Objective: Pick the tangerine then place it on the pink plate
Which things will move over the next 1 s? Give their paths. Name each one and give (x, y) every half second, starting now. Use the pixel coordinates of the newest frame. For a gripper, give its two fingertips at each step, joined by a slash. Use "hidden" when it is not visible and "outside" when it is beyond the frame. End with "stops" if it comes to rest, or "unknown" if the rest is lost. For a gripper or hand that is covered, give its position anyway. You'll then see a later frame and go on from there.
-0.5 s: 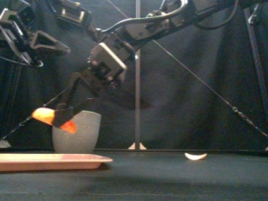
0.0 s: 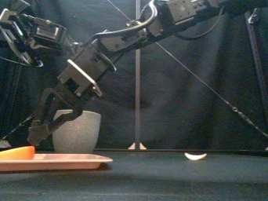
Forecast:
orange tangerine wedge: (14, 154) (5, 155) (5, 155)
right gripper: (31, 144)/(37, 145) (47, 106)/(53, 110) (80, 61)/(85, 73)

